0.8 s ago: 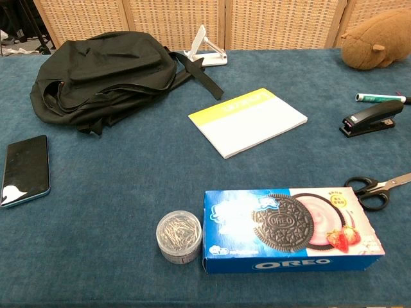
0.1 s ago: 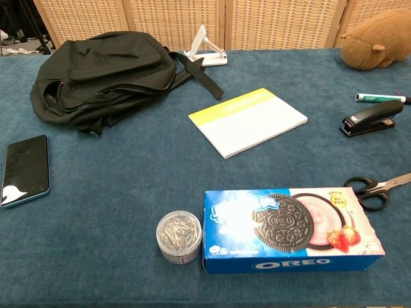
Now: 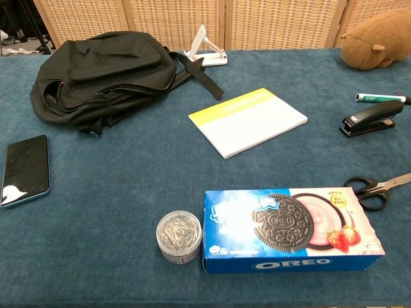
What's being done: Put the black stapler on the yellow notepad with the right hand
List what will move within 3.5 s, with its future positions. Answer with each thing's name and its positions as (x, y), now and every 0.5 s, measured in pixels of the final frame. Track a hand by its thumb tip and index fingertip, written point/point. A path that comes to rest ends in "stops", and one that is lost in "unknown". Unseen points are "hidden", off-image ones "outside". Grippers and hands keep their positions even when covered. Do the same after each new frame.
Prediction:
black stapler: (372, 119) (372, 119) (370, 116) (335, 93) (268, 84) (232, 108) (236, 114) (237, 115)
five-fingered robot hand: outside outside (379, 128)/(349, 107) (339, 99)/(323, 88) (270, 89)/(255, 78) (235, 112)/(219, 100) (246, 123)/(202, 84) (347, 91)/(305, 22)

